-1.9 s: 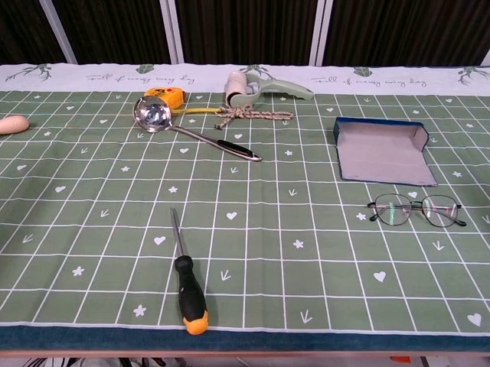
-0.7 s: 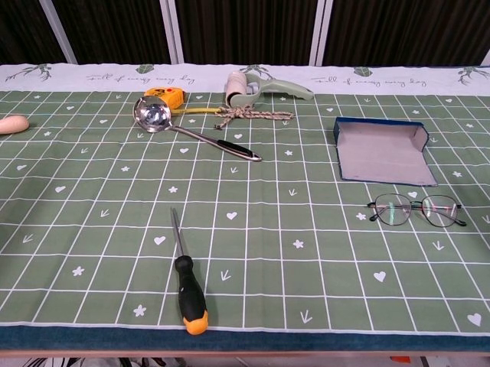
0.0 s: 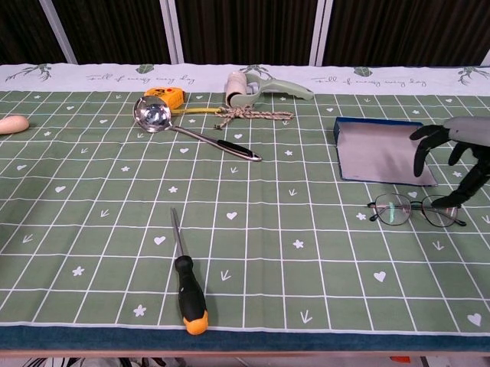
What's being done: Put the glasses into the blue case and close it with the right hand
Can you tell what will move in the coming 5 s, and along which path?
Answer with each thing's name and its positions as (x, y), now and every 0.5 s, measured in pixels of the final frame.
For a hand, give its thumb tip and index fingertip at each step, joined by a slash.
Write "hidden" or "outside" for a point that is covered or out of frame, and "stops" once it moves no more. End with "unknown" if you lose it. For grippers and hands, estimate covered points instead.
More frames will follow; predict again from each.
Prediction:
thin-framed glasses: (417, 210) (417, 210) (417, 210) (417, 205) (410, 188) (407, 156) (402, 141) (388, 142) (383, 140) stops
right robot hand: (433, 204)/(417, 175) (410, 206)/(410, 187) (413, 206)/(416, 195) (413, 200)/(416, 197) (408, 184)/(411, 183) (406, 152)/(409, 152) (400, 137)/(403, 136) (386, 138)/(389, 137) (382, 136)/(385, 135) (381, 135)/(384, 134) (384, 143)/(384, 133)

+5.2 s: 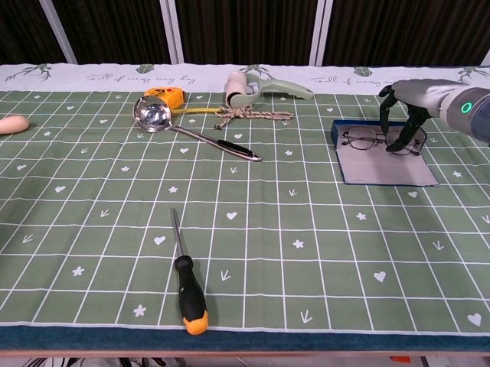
thin-framed glasses: (381, 141) (381, 141) (381, 141) (381, 141) (381, 140) (385, 138) (391, 136) stops
blue glasses case: (383, 153) (383, 153) (383, 153) (383, 153) (383, 153) (387, 151) (393, 149) stops
right robot hand: (387, 149)/(385, 132) (393, 135)/(398, 112) (404, 145)/(381, 136) (407, 150)/(386, 142) (405, 151)/(385, 144) (406, 150)/(386, 141) (411, 147)/(391, 135) (410, 147)/(390, 129) (402, 161)/(387, 112) (416, 183)/(397, 125) (414, 185)/(397, 128)

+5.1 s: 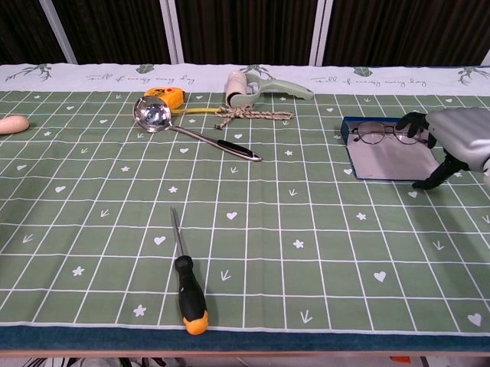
thin-framed glasses: (390, 133) (390, 133) (390, 133) (390, 133) (390, 133) (389, 132) (388, 130) (385, 126) (381, 121) stops
blue glasses case: (393, 149) (393, 149) (393, 149) (393, 149) (393, 149) (393, 148) (393, 145) (390, 139) (385, 130) (382, 125) (381, 125)
right robot hand: (413, 186)/(397, 128) (413, 185)/(399, 132) (411, 182)/(399, 134) (411, 182)/(398, 137) (412, 184)/(398, 140) (411, 182)/(399, 142) (412, 177)/(400, 146) (410, 167)/(398, 139) (404, 153)/(392, 126) (397, 143)/(383, 117) (390, 141)/(377, 120)

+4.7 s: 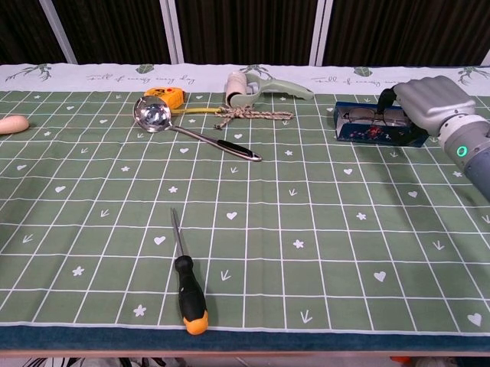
thin-framed glasses: (379, 119) (379, 119) (379, 119) (378, 119) (371, 127) (364, 143) (361, 149) hidden hidden hidden hidden
blue glasses case: (381, 125) (381, 125) (381, 125) (381, 125) (374, 130) (367, 143) (365, 151) (351, 144) (343, 138) (339, 132) (338, 130)
right robot hand: (395, 141)/(379, 115) (386, 141)/(376, 124) (387, 139)/(383, 130) (385, 142)/(383, 136) (383, 143)/(381, 138) (383, 149)/(382, 143) (373, 158)/(369, 148) (357, 146)/(354, 137) (347, 135)/(346, 128) (343, 124)/(344, 119) (342, 123)/(340, 114)

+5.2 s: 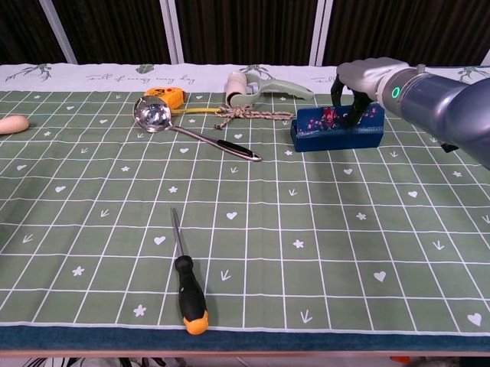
right robot hand: (341, 122)/(338, 112) (331, 115)/(325, 105) (335, 125)/(315, 73) (350, 135)/(330, 100) (356, 135)/(339, 110) (357, 134)/(341, 113) (358, 134)/(341, 113) (360, 133)/(345, 112) (374, 147)/(348, 103) (417, 138)/(387, 74) outside

